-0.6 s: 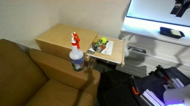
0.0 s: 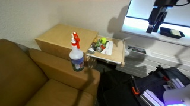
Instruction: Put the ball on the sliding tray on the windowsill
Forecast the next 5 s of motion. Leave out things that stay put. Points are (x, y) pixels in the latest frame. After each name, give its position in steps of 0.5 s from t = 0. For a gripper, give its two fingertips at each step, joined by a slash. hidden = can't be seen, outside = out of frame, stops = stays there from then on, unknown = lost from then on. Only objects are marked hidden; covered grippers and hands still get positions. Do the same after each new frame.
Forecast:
yellow-green tennis ball: (103, 40) (103, 40) (103, 40) (103, 40) (103, 40) (103, 40) (103, 40) (103, 40) (103, 40) (105, 39) (113, 35)
gripper: (154, 32)/(149, 33) (125, 35)/(117, 40) (123, 34)/(114, 38) (117, 32)/(108, 33) (112, 36)/(103, 36) (107, 39)/(99, 40) (107, 39)/(98, 40) (108, 39)/(100, 40) (106, 40)/(100, 40) (107, 39)/(102, 39) (117, 35)/(111, 34)

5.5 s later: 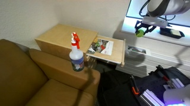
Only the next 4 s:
yellow-green tennis ball: (140, 33) (143, 30) (157, 20) (153, 23) (151, 26) (150, 28) (149, 29) (148, 28) (145, 26)
gripper: (143, 34)/(136, 32) (147, 31)/(140, 29) (160, 22)/(153, 19) (156, 25)/(150, 22) (153, 27)/(150, 23) (150, 31)/(148, 27) (150, 33)/(148, 28) (154, 25)/(151, 20) (160, 17)/(154, 11)

